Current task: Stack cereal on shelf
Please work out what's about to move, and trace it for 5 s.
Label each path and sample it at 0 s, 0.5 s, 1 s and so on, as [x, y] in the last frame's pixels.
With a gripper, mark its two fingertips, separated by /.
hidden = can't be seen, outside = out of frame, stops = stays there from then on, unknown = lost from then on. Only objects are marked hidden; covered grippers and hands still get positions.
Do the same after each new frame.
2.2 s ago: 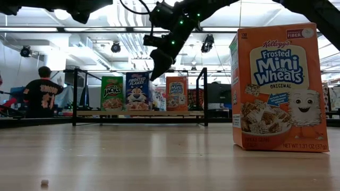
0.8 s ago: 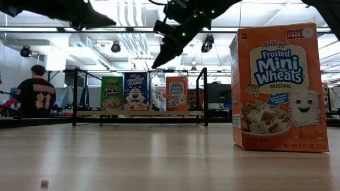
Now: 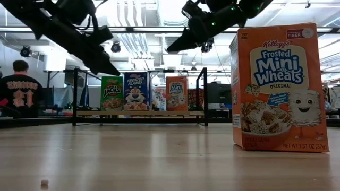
green Apple Jacks box: hidden hidden hidden hidden hidden hidden hidden hidden [244, 80] [178, 33] [150, 34]
robot's left gripper: [119, 73]/[119, 73] [122, 77]/[122, 77] [125, 78]/[125, 78] [123, 64]/[123, 64] [120, 32]/[120, 32] [119, 31]/[119, 31] [120, 31]/[120, 31] [120, 30]/[120, 30] [113, 21]/[113, 21] [104, 13]/[104, 13] [101, 11]/[101, 11]
robot's right gripper: [167, 50]/[167, 50] [171, 54]/[171, 54] [171, 54]/[171, 54] [178, 57]/[178, 57] [219, 54]/[219, 54] [269, 60]/[270, 60] [255, 72]/[265, 72] [262, 92]/[271, 90] [245, 76]/[249, 77] [178, 19]/[181, 24] [143, 15]/[146, 19]

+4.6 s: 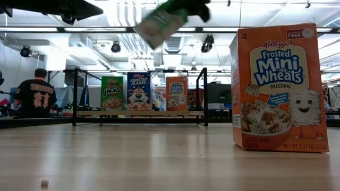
green Apple Jacks box: [162, 22] [147, 38] [132, 54] [134, 55] [134, 55] [135, 56] [134, 48] [129, 27] [125, 3] [126, 0] [127, 0]
robot's left gripper: [103, 12]/[103, 12] [103, 13]/[103, 13] [113, 22]/[109, 18] [122, 41]/[115, 33] [129, 51]/[125, 45] [129, 54]/[127, 51] [129, 53]/[127, 49] [124, 30]/[122, 25] outside outside [122, 0]/outside
robot's right gripper: [167, 13]/[170, 18] [139, 19]/[142, 23] [138, 41]/[140, 44] [140, 42]/[142, 44] [140, 42]/[142, 44] [140, 42]/[142, 44] [141, 32]/[144, 37] [159, 3]/[160, 12] [153, 6]/[155, 15] [138, 8]/[142, 17] [135, 10]/[140, 17]

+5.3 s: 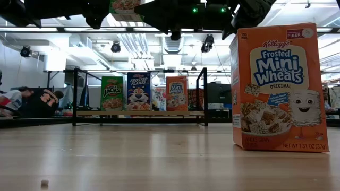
green Apple Jacks box: [127, 0] [127, 6] [128, 26] [129, 42] stops
robot's left gripper: [122, 0]/outside [121, 10]/outside [112, 10]/outside [122, 16]/[115, 2] [125, 26]/[118, 13] [124, 26]/[118, 14] [122, 35]/[117, 26] [123, 30]/[118, 21] [124, 32]/[119, 23] [123, 28]/[118, 18] [123, 30]/[118, 21]
robot's right gripper: [136, 10]/[140, 17] [135, 15]/[139, 22] [143, 42]/[146, 45] [149, 57]/[150, 59] stops

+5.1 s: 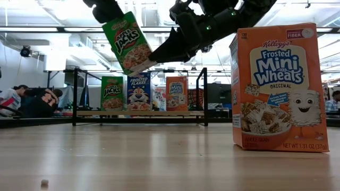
green Apple Jacks box: [130, 44] [130, 44] [129, 44] [116, 47] [102, 51] [97, 61] [100, 70] [102, 78] [105, 85] [107, 90] [110, 91]
robot's left gripper: [125, 27]/[120, 18] [124, 31]/[119, 22] [123, 27]/[120, 21] [122, 28]/[120, 22] [114, 27]/[110, 22] [97, 44]/[92, 43] [103, 55]/[99, 55] [107, 59]/[104, 58] [109, 71]/[105, 71] [111, 78]/[107, 78] [112, 75]/[107, 76]
robot's right gripper: [150, 58]/[151, 61] [150, 58]/[151, 61] [150, 58]/[151, 61] [148, 55]/[150, 59] [147, 55]/[151, 60] [149, 49]/[151, 54] [164, 43]/[164, 49] [186, 28]/[184, 36] [189, 25]/[186, 34] stops

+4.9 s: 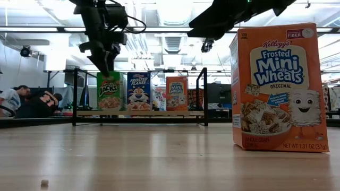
robot's left gripper: [112, 75]/[107, 76] [109, 63]/[105, 64] [117, 38]/[115, 33] [125, 22]/[120, 14] [123, 40]/[119, 35] [125, 45]/[122, 42] [133, 43]/[130, 38] [140, 41]/[140, 34] [139, 38]/[140, 32] [135, 31]/[136, 29] [116, 56]/[116, 56]
robot's right gripper: [189, 25]/[186, 34] [189, 25]/[187, 34] [186, 18]/[183, 25] [181, 10]/[180, 16] [181, 18]/[181, 21] [182, 22]/[182, 22] [182, 24]/[182, 24] [184, 30]/[184, 30] stops

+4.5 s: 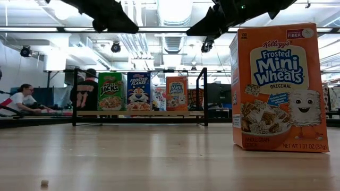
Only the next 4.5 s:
robot's left gripper: [135, 31]/[136, 29] [116, 56]/[116, 56] [114, 62]/[114, 62] [112, 68]/[112, 68] [110, 72]/[110, 72] [109, 69]/[109, 69] [118, 68]/[118, 68] [115, 73]/[115, 73] [115, 70]/[115, 70] [117, 69]/[117, 69]

